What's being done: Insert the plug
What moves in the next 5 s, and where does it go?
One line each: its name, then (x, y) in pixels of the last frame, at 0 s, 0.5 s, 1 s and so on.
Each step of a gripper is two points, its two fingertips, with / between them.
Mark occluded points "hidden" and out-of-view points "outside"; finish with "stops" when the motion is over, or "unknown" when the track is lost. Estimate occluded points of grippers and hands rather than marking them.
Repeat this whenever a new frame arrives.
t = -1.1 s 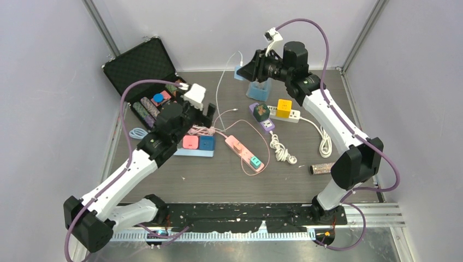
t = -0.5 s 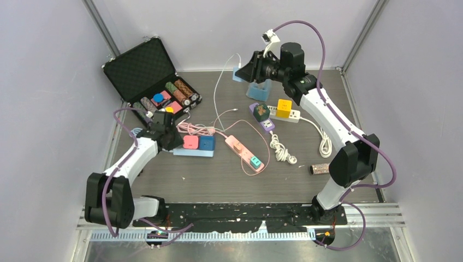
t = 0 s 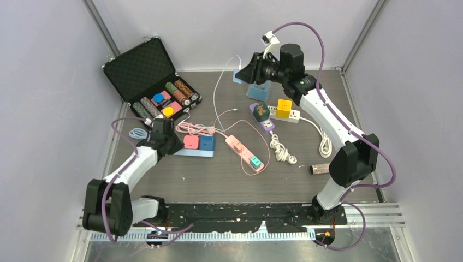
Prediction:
light blue charger plug: (238, 76) (236, 80) (224, 91) (208, 121) (201, 150) (202, 153) (200, 149) (203, 142) (204, 143) stops
thin white charger cable: (221, 94) (220, 97) (212, 106) (208, 125) (206, 140) (203, 143) stops
robot's left gripper: (181, 147)/(183, 146) (179, 158)/(180, 158) (165, 142)/(172, 138) (176, 124)/(188, 121) (175, 152)/(187, 148) (171, 156)/(178, 153) (175, 146)/(184, 145) (181, 145)/(189, 143) (183, 144)/(190, 143) stops
robot's right gripper: (236, 76)/(241, 74) (237, 80)/(241, 80) (223, 89)/(226, 87) (203, 121)/(205, 117) (200, 154)/(201, 149) (200, 156)/(201, 151) (198, 152)/(200, 146) (203, 143)/(205, 138) (203, 148)/(204, 142) stops

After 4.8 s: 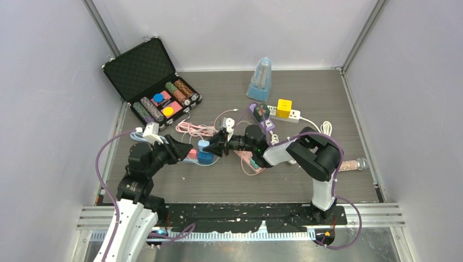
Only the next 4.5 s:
robot's left gripper: (184, 146)/(191, 144) (187, 146)/(194, 144) (187, 145)/(194, 144) (186, 146)/(193, 145) (185, 146)/(193, 145) (183, 148)/(191, 146) (182, 149)/(190, 148) (176, 150)/(189, 147) (153, 157)/(173, 153) (146, 169)/(167, 167)
robot's right gripper: (203, 149)/(205, 143) (206, 150)/(208, 143) (206, 149)/(207, 143) (205, 151)/(206, 145) (205, 152)/(207, 146) (204, 153)/(207, 147) (202, 152)/(205, 146) (207, 159)/(214, 140) (265, 129)/(287, 115) (347, 129)/(371, 131)

